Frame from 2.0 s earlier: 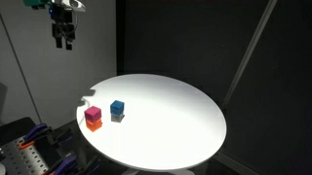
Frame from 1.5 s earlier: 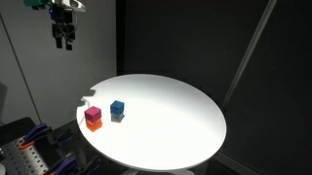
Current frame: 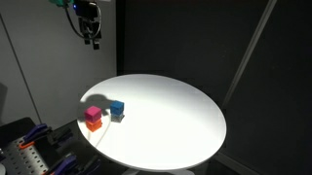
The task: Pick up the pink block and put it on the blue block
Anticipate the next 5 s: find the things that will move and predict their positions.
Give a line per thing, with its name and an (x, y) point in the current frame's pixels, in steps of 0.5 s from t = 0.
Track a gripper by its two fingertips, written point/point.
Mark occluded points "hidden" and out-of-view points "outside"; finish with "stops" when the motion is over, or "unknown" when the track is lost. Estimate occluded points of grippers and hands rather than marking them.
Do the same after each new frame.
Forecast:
gripper: (96, 50)/(88, 45) (106, 58)/(98, 52) (106, 59)/(98, 53) (105, 70)/(97, 64) (104, 84)/(95, 77) (101, 91)/(91, 84) (100, 92)/(90, 85) (101, 99)/(91, 92) (99, 105)/(87, 99) (99, 110)/(86, 104) (99, 112)/(86, 107)

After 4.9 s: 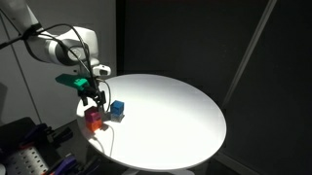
pink block: (93, 114) (93, 114) (94, 115) (95, 114) (95, 111) (98, 102) (104, 95) (110, 93) (115, 91) (116, 93) (116, 97)
gripper: (99, 111)/(86, 106) (100, 113)/(86, 108) (100, 114)/(89, 110) (100, 114)/(93, 112) (98, 111)/(91, 109) (102, 101)/(95, 99) (109, 89)/(103, 88) (117, 86)/(110, 85) (121, 88)/(113, 88) (121, 91)/(114, 91) (121, 94)/(113, 94)

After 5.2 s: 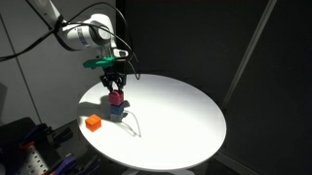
gripper: (121, 94)/(113, 94) (122, 95)/(114, 95) (122, 96)/(114, 96) (124, 96)/(112, 96) (123, 95)/(109, 94) (119, 92)/(105, 90) (111, 88)/(98, 85) (104, 80)/(91, 76) (98, 74)/(85, 70) (94, 69)/(81, 64) (93, 64)/(81, 59)

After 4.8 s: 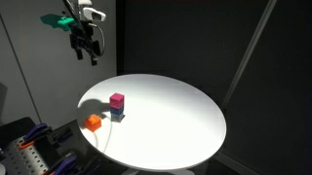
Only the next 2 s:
gripper: (94, 66)/(81, 60) (91, 61)/(79, 56) (86, 59)/(75, 54) stops

